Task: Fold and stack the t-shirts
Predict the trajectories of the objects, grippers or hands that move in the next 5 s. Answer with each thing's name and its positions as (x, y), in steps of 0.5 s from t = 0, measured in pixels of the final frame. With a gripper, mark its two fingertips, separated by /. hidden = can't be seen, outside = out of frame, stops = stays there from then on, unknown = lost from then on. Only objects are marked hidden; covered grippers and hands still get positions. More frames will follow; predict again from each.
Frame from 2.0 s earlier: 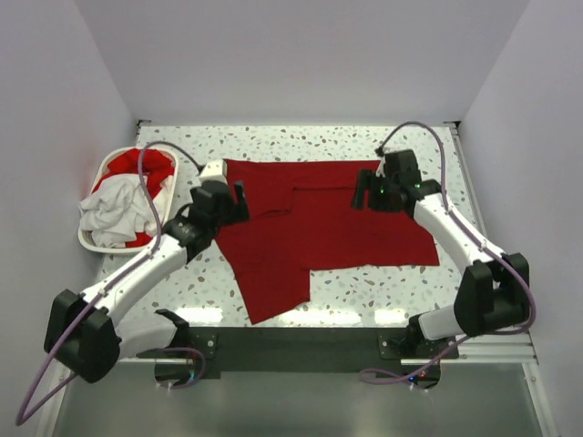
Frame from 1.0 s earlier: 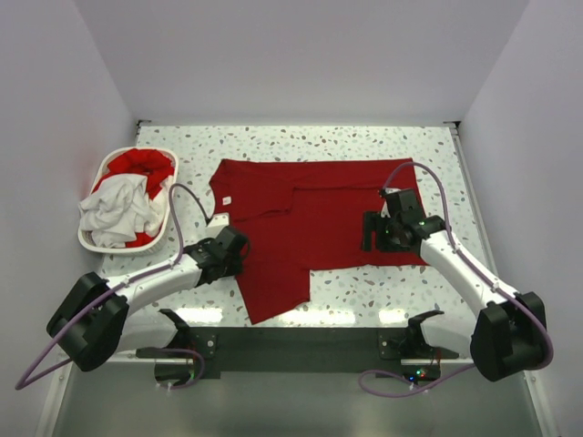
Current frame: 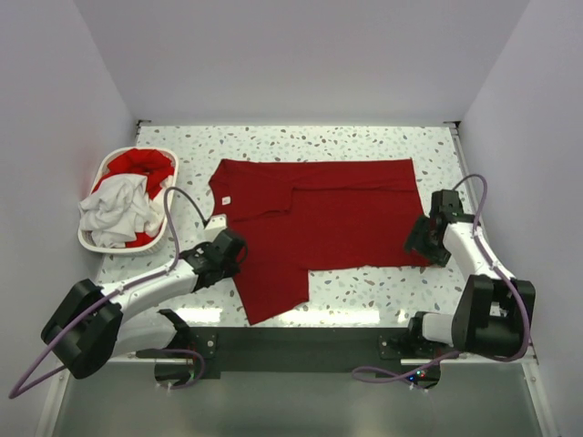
dark red t-shirt: (313, 224) (313, 224) (313, 224) (312, 226) (313, 213) (312, 204) stops
robot's left gripper: (229, 266)/(229, 266) (227, 265)/(227, 265) (227, 264)/(227, 264) (225, 260)/(225, 260) (218, 235)/(218, 235) (218, 212)/(218, 212) (217, 211)/(217, 211) (219, 205)/(219, 205) (204, 200)/(227, 198) (224, 242)/(251, 245) (236, 249)/(254, 251)
robot's right gripper: (407, 253)/(428, 263) (421, 257)/(435, 268) (424, 261)/(430, 265) (427, 262)/(427, 262) (430, 234)/(430, 234) (421, 216)/(421, 216) (416, 215)/(416, 215) (414, 213)/(415, 214) (406, 205)/(421, 213) (375, 218)/(400, 223) (369, 241)/(394, 244)

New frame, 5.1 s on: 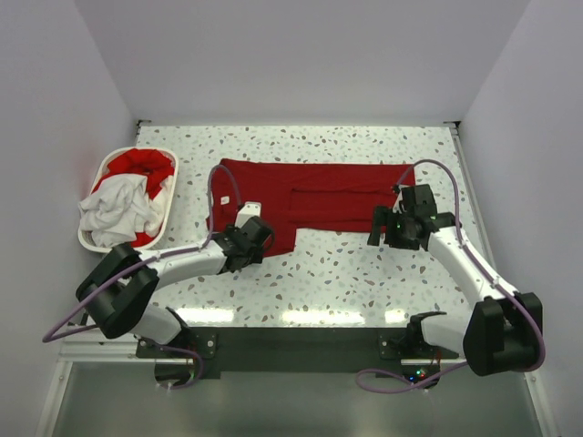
robot's left gripper: (237, 250)/(254, 252) (247, 252)/(247, 252) (251, 246)/(251, 246) (246, 252)/(260, 253) (255, 246)/(255, 246) (255, 181)/(255, 181) (259, 163)/(267, 164) (228, 168)/(259, 167) (197, 234)/(225, 225) (203, 234)/(225, 223) (205, 232)/(223, 222)
robot's right gripper: (369, 242)/(394, 245) (366, 243)/(391, 245) (365, 244)/(389, 246) (364, 245)/(389, 247) (364, 245)/(388, 247) (363, 246)/(387, 248) (365, 241)/(389, 244) (398, 222)/(418, 235) (408, 224)/(422, 243) (410, 219)/(421, 237) (411, 215)/(421, 232)

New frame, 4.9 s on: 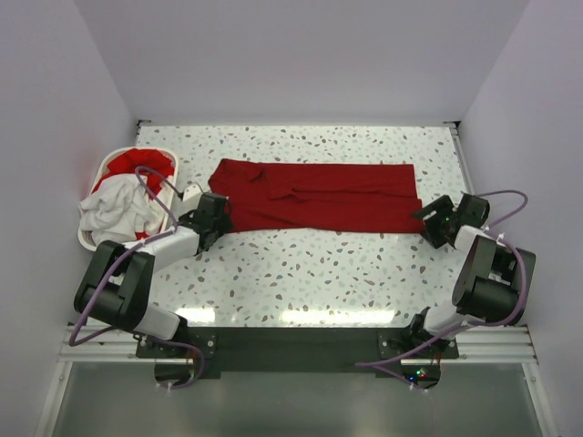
dark red t-shirt: (315, 197) (315, 197) (315, 201) (315, 209) (315, 212) stops
robot's left gripper: (204, 234)/(223, 223) (209, 229)/(218, 224) (208, 227)/(209, 226) (202, 236)/(202, 236) (188, 243)/(210, 232) (191, 234)/(217, 227) (189, 227)/(218, 222) stops
robot's right gripper: (411, 215)/(421, 233) (412, 216)/(420, 230) (419, 231)/(419, 231) (426, 242)/(426, 242) (423, 238)/(430, 246) (367, 214)/(383, 217) (284, 210)/(296, 201) (265, 220)/(273, 211) (275, 207)/(275, 207) (301, 175)/(308, 171) (318, 193)/(333, 187)

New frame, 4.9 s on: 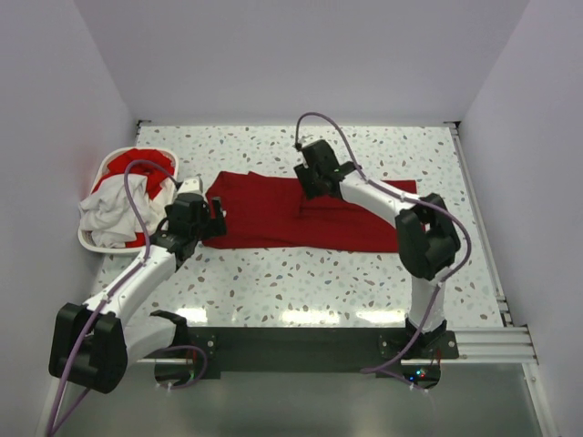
robot's left gripper: (191, 227)/(221, 223) (192, 227)/(221, 223) (192, 227)/(221, 223) (192, 227)/(221, 223) (192, 228)/(221, 223) (191, 228)/(221, 223) (191, 230)/(220, 226) (192, 230)/(222, 226) (217, 187)/(239, 186) (232, 184)/(249, 184) (239, 186)/(252, 186)
robot's right gripper: (311, 191)/(325, 184) (388, 203)/(404, 206) (407, 214)/(421, 219) (413, 219)/(414, 220) (416, 210)/(416, 210) (416, 202)/(416, 202) (416, 191)/(416, 191) (406, 189)/(419, 194) (329, 191)/(341, 194) (301, 192)/(310, 196) (295, 189)/(301, 191)

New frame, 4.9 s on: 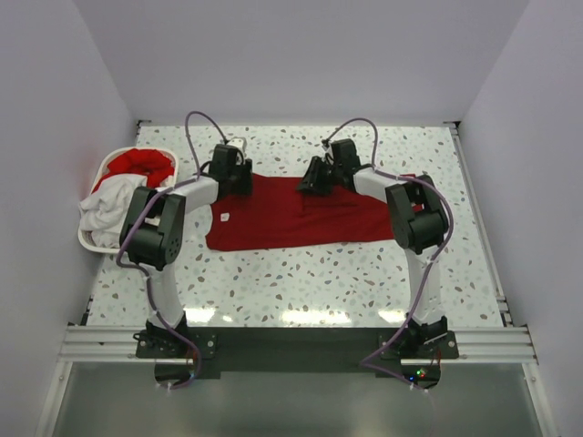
robot's left gripper: (238, 186)/(252, 187) (245, 187)/(253, 187) (247, 181)/(247, 181) (238, 174)/(238, 174) (233, 180)/(237, 180) (212, 182)/(237, 180) (195, 237)/(223, 230) (206, 240)/(214, 237) (203, 244)/(205, 244) (183, 236)/(212, 228) (189, 219)/(221, 220)
robot's right gripper: (296, 189)/(302, 192) (296, 191)/(297, 191) (291, 183)/(291, 183) (288, 172)/(288, 172) (289, 181)/(292, 181) (319, 178)/(331, 177) (377, 215)/(389, 219) (404, 223)/(412, 231) (422, 230)/(428, 240) (380, 208)/(390, 211) (347, 214)/(356, 210)

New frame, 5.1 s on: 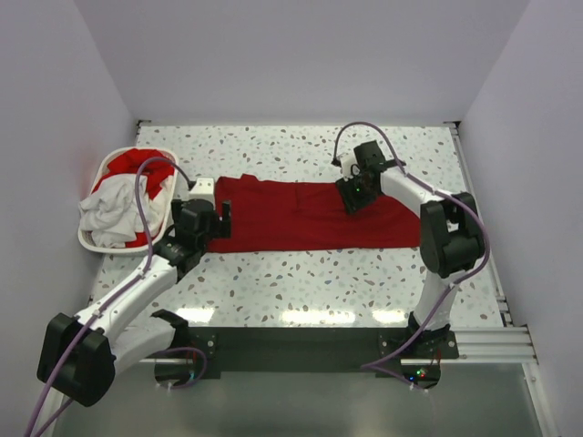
robot's left gripper: (190, 219)/(223, 220) (194, 217)/(226, 219) (195, 218)/(227, 220) (196, 220)/(227, 222) (197, 221)/(228, 224) (203, 227)/(232, 231) (208, 206)/(237, 207) (228, 167)/(251, 168) (236, 173)/(254, 174) (243, 173)/(250, 174) (246, 170)/(246, 170)
robot's right gripper: (347, 212)/(356, 207) (350, 216)/(357, 211) (354, 215)/(354, 215) (356, 210)/(358, 208) (369, 198)/(379, 195) (380, 213)/(389, 214) (355, 191)/(365, 194) (294, 189)/(303, 192) (286, 182)/(294, 185) stops

